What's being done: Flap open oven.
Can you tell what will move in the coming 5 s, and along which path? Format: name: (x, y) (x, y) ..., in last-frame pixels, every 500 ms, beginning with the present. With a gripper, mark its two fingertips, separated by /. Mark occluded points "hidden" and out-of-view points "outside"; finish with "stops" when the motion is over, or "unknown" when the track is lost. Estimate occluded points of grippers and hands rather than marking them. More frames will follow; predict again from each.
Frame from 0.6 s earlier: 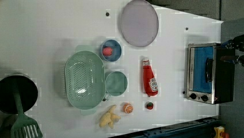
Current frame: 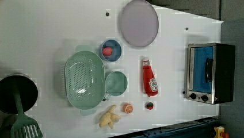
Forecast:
blue oven door with black handle: (202, 70) (202, 70) (202, 70) (202, 70) (202, 70) (202, 70) (202, 70) (202, 70) (200, 70) (194, 70) (186, 69)
robot gripper: outside outside outside (233, 84)/(233, 82) (230, 77)/(230, 76) (218, 77)/(218, 75) (211, 75)/(211, 73) (209, 73)/(209, 71) (204, 73)/(204, 71) (193, 72)/(193, 70) (180, 72)/(180, 70)

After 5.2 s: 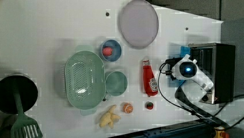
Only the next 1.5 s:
robot gripper: (175, 72)/(175, 71) (174, 72)/(174, 70) (181, 60)/(181, 58) (213, 61)/(213, 59)

